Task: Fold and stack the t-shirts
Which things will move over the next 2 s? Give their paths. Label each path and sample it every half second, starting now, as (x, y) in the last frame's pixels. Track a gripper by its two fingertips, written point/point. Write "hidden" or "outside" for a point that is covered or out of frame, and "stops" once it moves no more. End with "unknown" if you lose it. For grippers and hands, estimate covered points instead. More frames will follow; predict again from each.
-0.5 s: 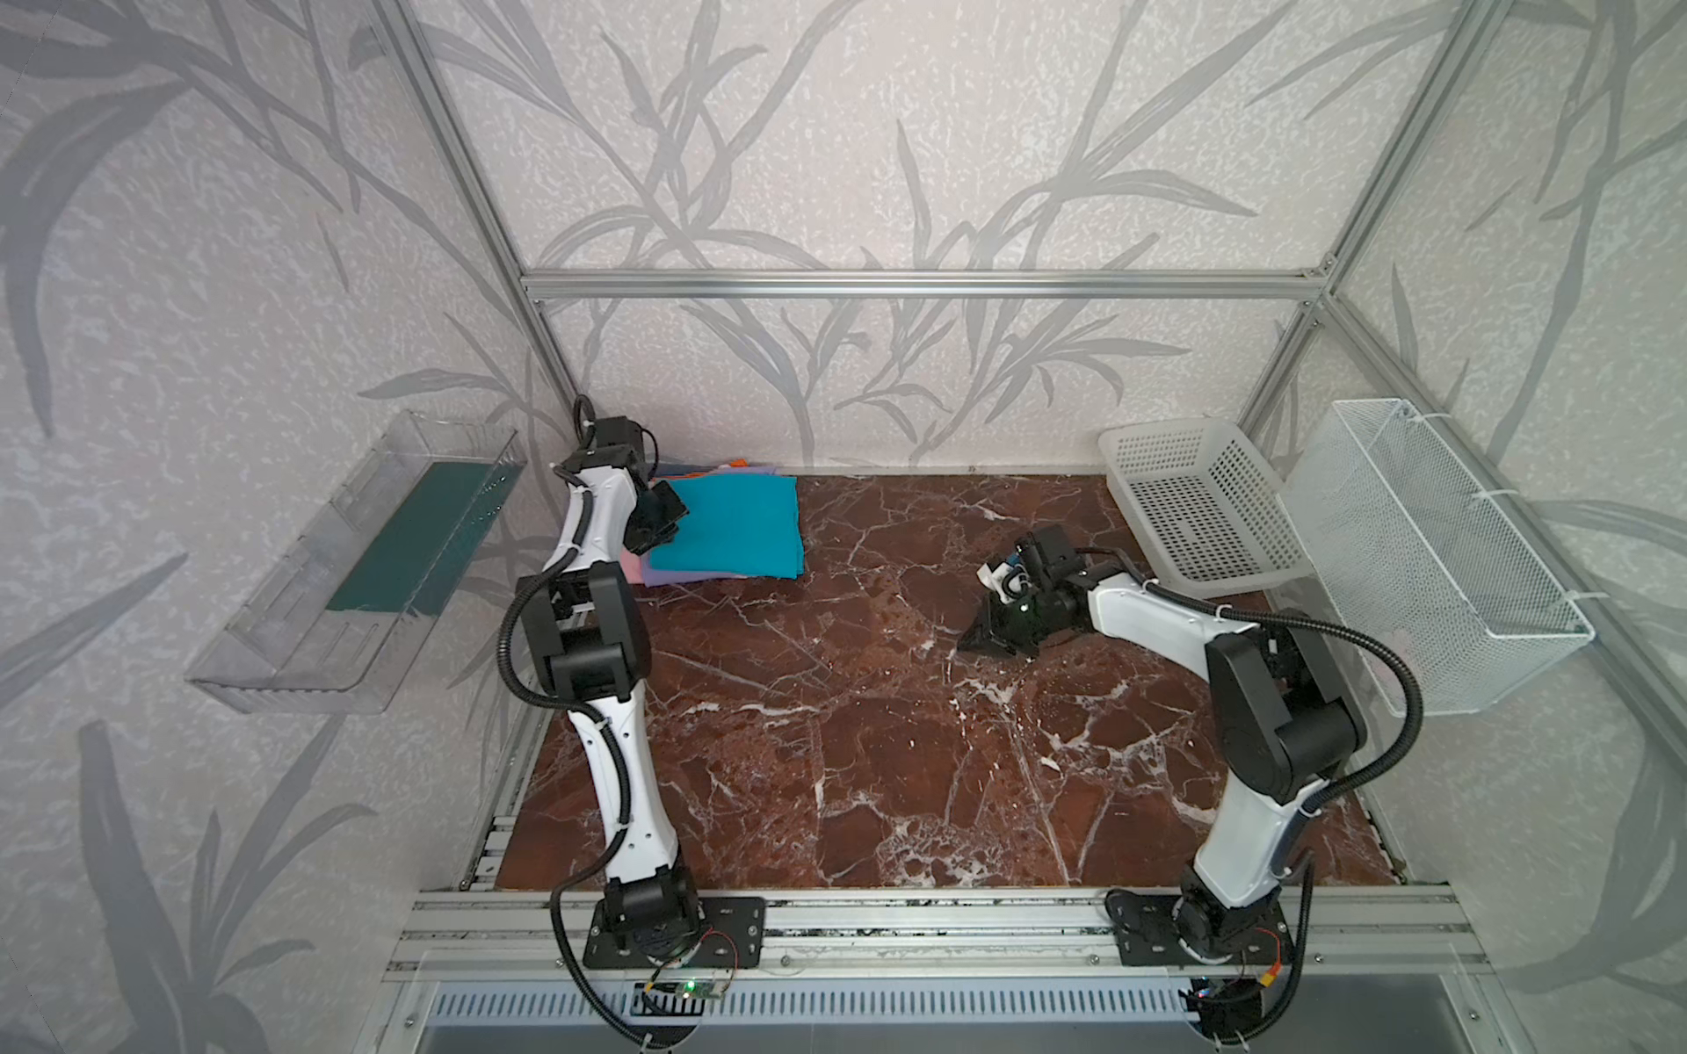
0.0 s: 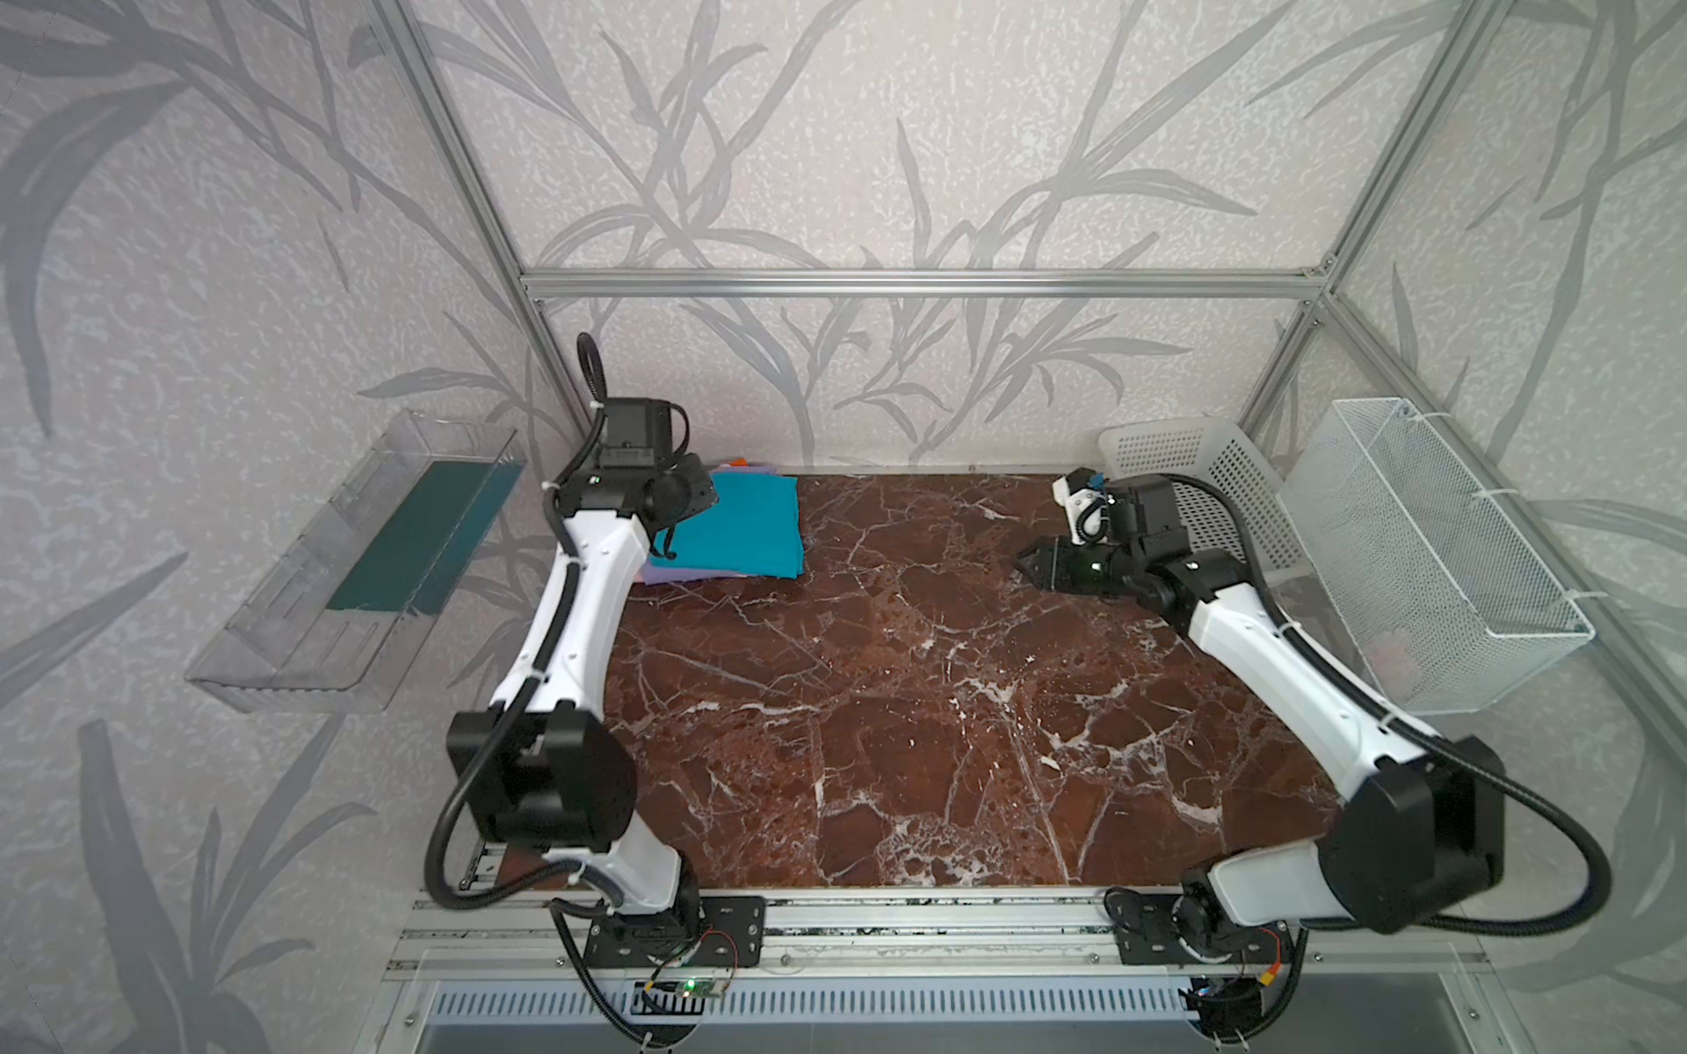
robot's left gripper: (676, 498)/(693, 490) (647, 597)/(710, 575) (644, 651)/(707, 632) (648, 628)/(710, 612) (651, 624)/(713, 609)
robot's right gripper: (1012, 562)/(1030, 564) (1067, 588)/(1132, 584) (1107, 647)/(1177, 647) (1101, 622)/(1165, 623) (1080, 614)/(1140, 607)

